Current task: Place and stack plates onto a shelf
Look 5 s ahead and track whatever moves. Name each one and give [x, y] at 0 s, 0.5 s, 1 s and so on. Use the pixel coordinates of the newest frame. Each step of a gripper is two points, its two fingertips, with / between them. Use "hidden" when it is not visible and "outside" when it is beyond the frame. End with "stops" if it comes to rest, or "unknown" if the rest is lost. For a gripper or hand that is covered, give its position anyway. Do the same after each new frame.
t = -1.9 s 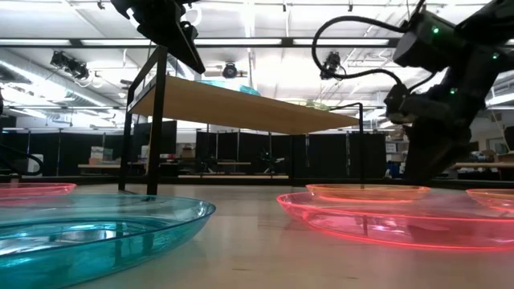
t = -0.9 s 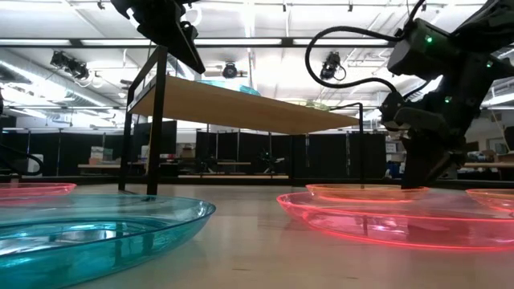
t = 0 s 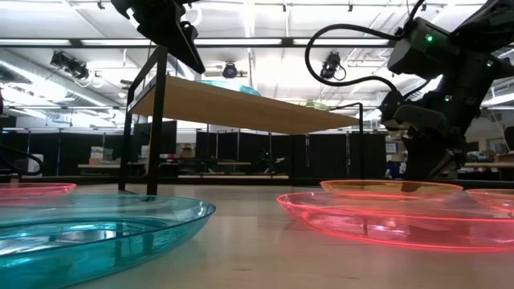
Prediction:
orange plate: [391, 189] [393, 194] [365, 165] [339, 86] [319, 25] [307, 32] [297, 71] [289, 92] [292, 99] [297, 102] [301, 105]
robot's right gripper: [408, 194]/[408, 195] [404, 190]/[404, 190] [378, 155]/[378, 155] [362, 100]/[363, 100] [337, 36]/[337, 36] [335, 42]/[335, 42] [320, 85]/[320, 85] [316, 100]/[316, 100] [317, 102]/[318, 103] stops

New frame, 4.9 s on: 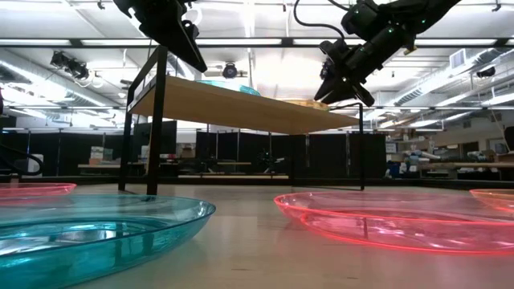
robot's left gripper: [205, 70]/[198, 64] [205, 70]/[198, 64] [217, 59]/[212, 51] outside outside outside outside [16, 43]/outside [0, 125]/outside [1, 179]/outside outside

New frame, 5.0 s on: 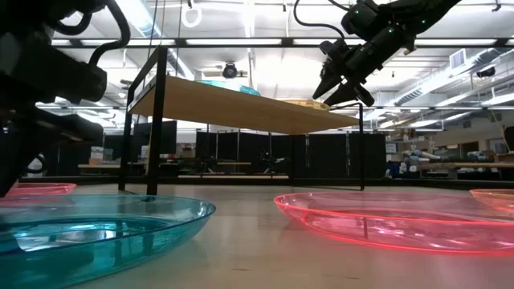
teal plate: [79, 236] [79, 236] [82, 237] [84, 238] [91, 239] [111, 242] stops
robot's left gripper: outside outside outside outside outside outside outside outside outside outside [194, 8]/[194, 8]

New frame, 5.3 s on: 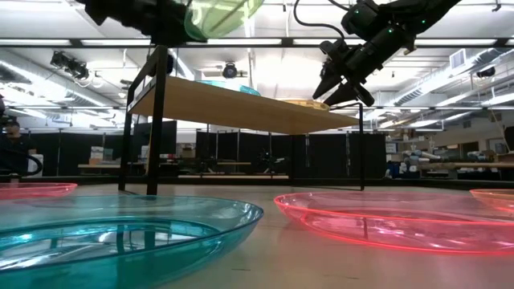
green plate: [226, 10] [214, 62] [214, 72] [214, 78] [218, 82] [222, 89] stops
robot's left gripper: [206, 39]/[206, 39] [188, 80]/[188, 80] [184, 87]/[184, 87] [182, 92]/[182, 91] [182, 92]/[182, 91] [180, 94]/[184, 88] [178, 97]/[186, 85] [178, 100]/[186, 89] [178, 100]/[186, 88] [178, 99]/[186, 88] [182, 93]/[189, 81]
robot's right gripper: [314, 98]/[321, 106] [314, 98]/[321, 106] [314, 98]/[321, 106] [314, 98]/[321, 106] [314, 98]/[321, 106] [314, 98]/[321, 106] [314, 98]/[321, 106] [314, 70]/[319, 82] [334, 15]/[335, 32] [388, 14]/[385, 35] [431, 16]/[421, 39]

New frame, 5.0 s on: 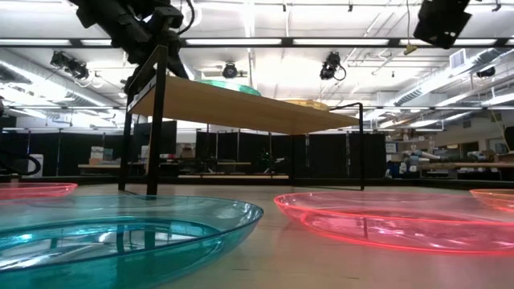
orange plate: [508, 201] [508, 201] [508, 201] [508, 201] [508, 201] [508, 201] [503, 198] [506, 182] [509, 166] [450, 91] [375, 2]
robot's left gripper: [182, 93]/[189, 81] [201, 75]/[207, 61] stops
robot's right gripper: [431, 16]/[421, 39] [482, 131]/[472, 139] outside/[503, 186] outside outside outside outside outside outside [503, 62]/[503, 62] [385, 25]/[385, 26]

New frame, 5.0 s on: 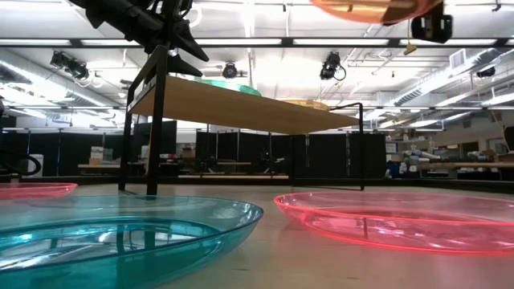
orange plate: [375, 2] [315, 28] [304, 43] [304, 55] [280, 74] [290, 92] [295, 100] [297, 102] [299, 103] [302, 103] [304, 104]
robot's right gripper: [385, 25]/[385, 26] [343, 47]/[343, 47] [333, 55]/[334, 55] [333, 63]/[333, 63] [310, 84]/[310, 84] [317, 99]/[317, 99] [319, 102]/[319, 102] [319, 102]/[320, 103] [318, 102]/[320, 103] [313, 97]/[321, 104] [311, 95]/[325, 107]

